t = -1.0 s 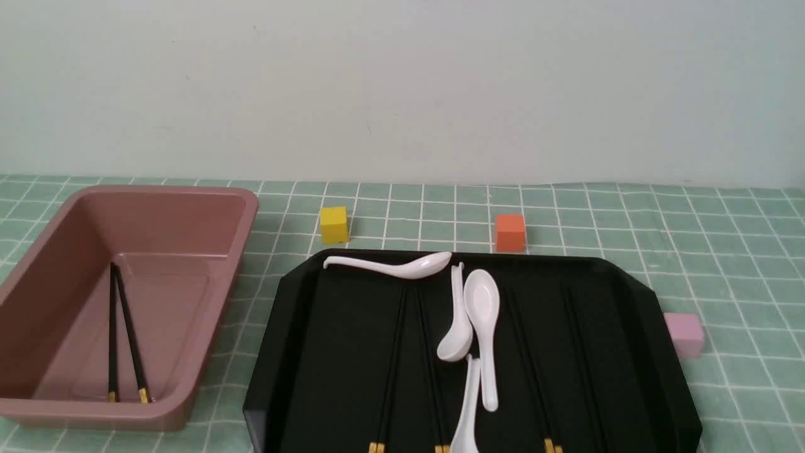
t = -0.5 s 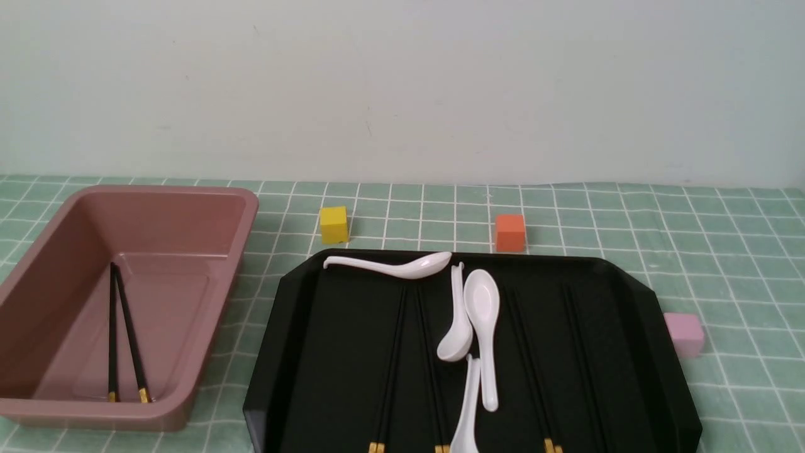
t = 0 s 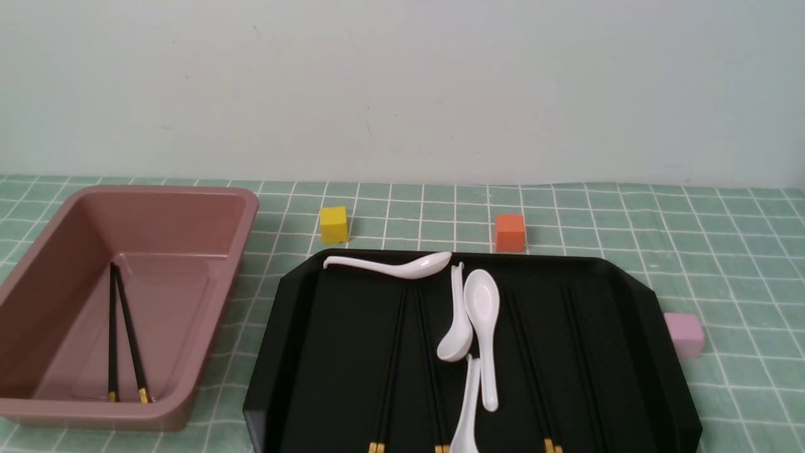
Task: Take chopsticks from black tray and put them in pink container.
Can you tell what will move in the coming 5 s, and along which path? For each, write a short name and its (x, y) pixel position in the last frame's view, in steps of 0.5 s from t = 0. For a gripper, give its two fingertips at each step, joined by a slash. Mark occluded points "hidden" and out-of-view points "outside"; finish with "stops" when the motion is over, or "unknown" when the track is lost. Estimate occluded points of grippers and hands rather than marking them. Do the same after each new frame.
black chopstick with gold end: (389, 369) (389, 369) (389, 369) (389, 369) (389, 369) (390, 369) (359, 360) (184, 315) (109, 311) (135, 325) (145, 331)
black chopstick with gold end: (395, 369) (395, 369) (395, 369) (395, 369) (395, 369) (396, 369) (365, 360) (192, 315) (125, 308) (170, 318) (187, 322)
robot's left gripper: outside outside (78, 422)/(78, 422) outside (364, 425)/(396, 424) (369, 425)/(408, 427) (385, 434)/(398, 435) (211, 256)/(227, 254) (105, 292)/(125, 288) (87, 285)/(90, 285) (86, 379)/(86, 379)

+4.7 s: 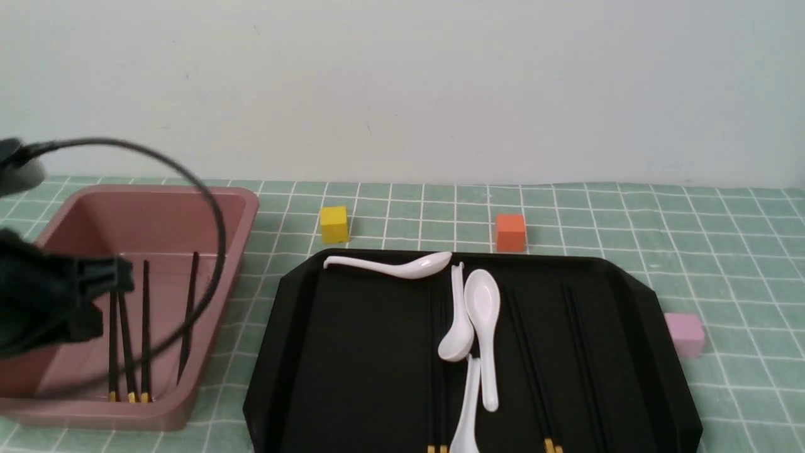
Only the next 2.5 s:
robot's left gripper: (92, 323)/(92, 323) (83, 384)/(83, 384) (73, 388)/(73, 388) outside outside outside

